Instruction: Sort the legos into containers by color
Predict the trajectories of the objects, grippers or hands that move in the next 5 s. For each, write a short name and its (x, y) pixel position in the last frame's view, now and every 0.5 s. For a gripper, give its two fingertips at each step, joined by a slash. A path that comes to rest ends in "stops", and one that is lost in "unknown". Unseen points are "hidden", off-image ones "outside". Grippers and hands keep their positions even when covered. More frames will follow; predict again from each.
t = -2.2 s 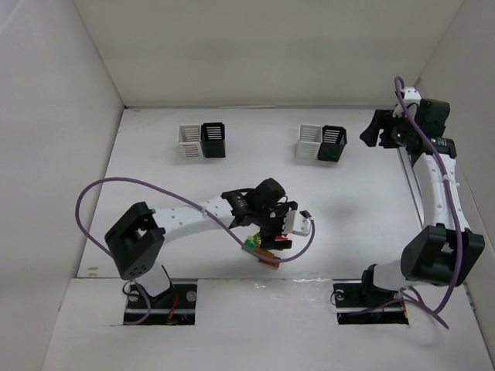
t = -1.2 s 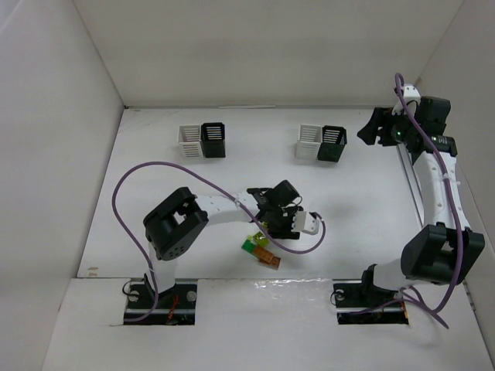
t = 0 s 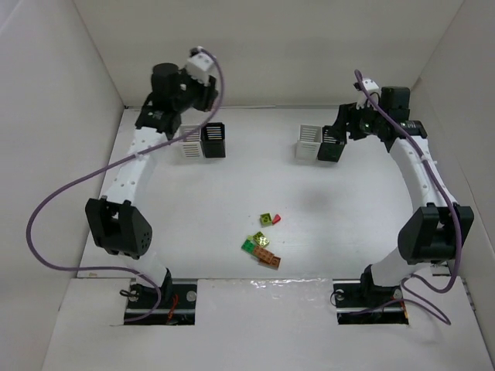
large red lego brick: hidden (183, 113) (187, 123) (190, 127) (193, 134) stops
orange lego brick: (264, 254) (264, 254) (264, 254) (264, 254) (264, 254) (264, 254) (264, 254) (265, 255) (271, 259) (280, 265) (284, 267)
rectangular lime lego brick: (261, 240) (261, 240) (261, 240) (261, 240) (261, 240) (261, 240) (261, 240) (261, 240) hidden hidden (253, 218)
robot's left gripper: (211, 87)/(219, 92) (181, 101)/(189, 103) (184, 107)/(192, 109) (187, 113)/(195, 115) (184, 113)/(198, 116) (112, 86)/(134, 86) (117, 122)/(141, 122) (120, 124)/(143, 123) (120, 126)/(144, 126) stops
robot's right gripper: (328, 132)/(344, 128) (323, 133)/(338, 129) (322, 133)/(338, 129) (322, 134)/(338, 129) (322, 135)/(338, 131) (245, 198)/(246, 193) (266, 227)/(269, 214) (247, 239)/(246, 236) (255, 259)/(255, 257) (268, 267)/(268, 265) (260, 232)/(261, 228)

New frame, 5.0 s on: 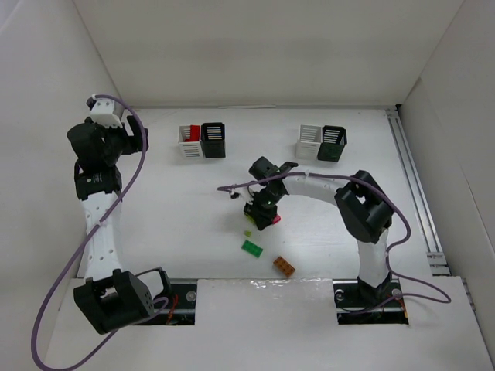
dark green lego brick: (252, 248) (252, 248) (252, 248) (252, 249) (252, 249) (252, 249) (264, 212) (302, 144) (332, 120) (330, 130) (329, 138)
robot's left gripper: (122, 129)/(145, 129) (120, 130)/(145, 130) (113, 133)/(140, 131) (110, 136)/(138, 134) (109, 139)/(137, 136) (108, 138)/(136, 136) (119, 143)/(147, 143) (148, 140)/(177, 145) (150, 134)/(179, 139) (150, 134)/(179, 140) (161, 133)/(189, 141)
robot's right gripper: (260, 230)/(260, 225) (258, 233)/(260, 219) (252, 246)/(260, 228) (243, 257)/(252, 238) (241, 255)/(250, 238) (242, 249)/(246, 242) (248, 238)/(252, 230) (311, 111)/(320, 109) (325, 113)/(333, 112) (327, 121)/(335, 120) (323, 122)/(338, 120)

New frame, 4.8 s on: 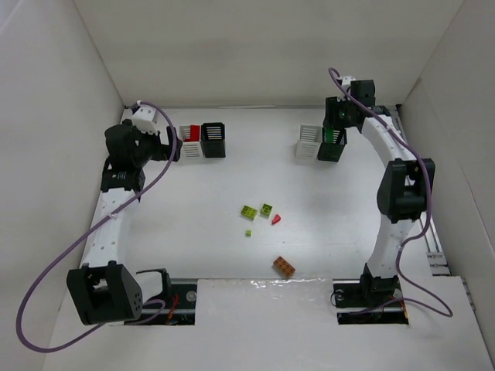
small red lego piece: (276, 220) (276, 220) (276, 220) (276, 220) (276, 220) hidden hidden hidden hidden hidden (183, 137)
dark green lego brick: (329, 135) (329, 142) (329, 148) stops
robot's left gripper: (153, 135)/(181, 141) (198, 140)/(221, 153) (270, 193)/(277, 204) (287, 200)/(295, 212) (281, 205)/(290, 216) (275, 210)/(284, 221) (277, 221)/(283, 232) (279, 221)/(281, 225) (279, 194)/(282, 198) (192, 115)/(196, 116) (185, 130)/(189, 130)
robot's right gripper: (325, 124)/(337, 122) (326, 107)/(343, 104) (339, 126)/(355, 125) (339, 125)/(355, 125) (338, 127)/(354, 126) (337, 126)/(353, 125) (334, 127)/(350, 126) (333, 127)/(349, 126) (333, 127)/(349, 126) (332, 122)/(348, 121) (324, 123)/(341, 121)

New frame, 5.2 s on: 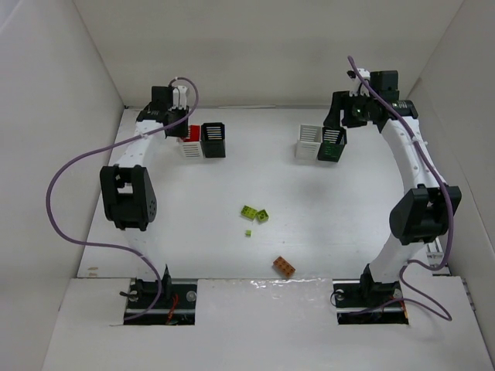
robot's left gripper: (183, 133)/(188, 133) (180, 129)/(191, 130) (154, 94)/(185, 98) (147, 129)/(177, 131) (146, 127)/(177, 130) (147, 128)/(178, 130) (148, 128)/(178, 130) (163, 128)/(191, 133) (174, 130)/(201, 136) (184, 128)/(209, 138) (194, 131)/(217, 146)
robot's right gripper: (324, 123)/(341, 121) (323, 125)/(339, 122) (299, 196)/(307, 182) (274, 226)/(272, 205) (272, 226)/(267, 204) (266, 227)/(260, 206) (263, 221)/(260, 213) (291, 139)/(295, 131) (305, 121)/(312, 116) (309, 121)/(316, 117) (304, 122)/(318, 115)

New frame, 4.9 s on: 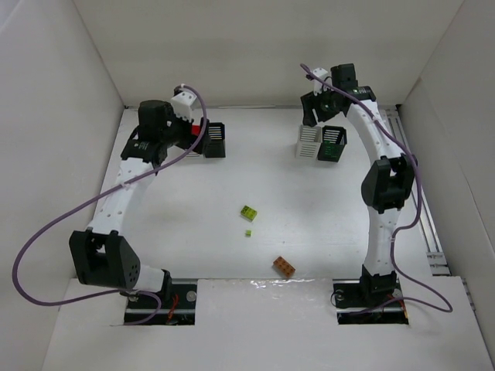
orange lego brick: (284, 267) (284, 267) (284, 267) hidden hidden hidden (281, 217) (222, 115) (216, 121) (215, 137) (213, 148)
robot's left gripper: (186, 127)/(211, 139) (282, 198)/(281, 227) (291, 244)/(281, 259) (293, 255)/(281, 268) (291, 259)/(280, 271) (287, 263)/(282, 269) (282, 209)/(281, 217) (217, 114)/(223, 118) (212, 122)/(218, 125) (208, 122)/(216, 126) (192, 106)/(209, 112)
robot's right gripper: (304, 123)/(318, 116) (354, 111)/(371, 108) (349, 125)/(367, 123) (349, 122)/(367, 120) (348, 123)/(365, 121) (348, 123)/(364, 121) (339, 126)/(355, 124) (328, 131)/(343, 128) (327, 131)/(342, 129) (326, 132)/(341, 130) (292, 146)/(306, 138)

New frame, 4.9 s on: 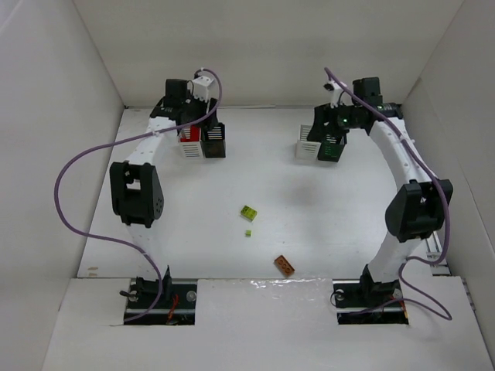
rectangular lime lego brick: (249, 213) (249, 213) (249, 213) (250, 213) (254, 207) hidden (322, 118) (312, 125) (285, 139) (268, 141) (265, 139)
robot's left gripper: (204, 117)/(217, 122) (138, 98)/(170, 105) (139, 126)/(170, 131) (140, 126)/(170, 131) (142, 125)/(172, 130) (164, 127)/(192, 135) (167, 130)/(194, 137) (168, 130)/(195, 138) (174, 130)/(200, 141) (186, 134)/(211, 147) (184, 133)/(209, 146)
robot's right gripper: (307, 138)/(322, 133) (251, 193)/(262, 179) (246, 214)/(256, 199) (243, 220)/(251, 204) (250, 214)/(254, 207) (285, 143)/(292, 139) (320, 112)/(327, 111) (309, 124)/(316, 122) (300, 130)/(310, 127) (293, 131)/(306, 126) (253, 137)/(271, 127)

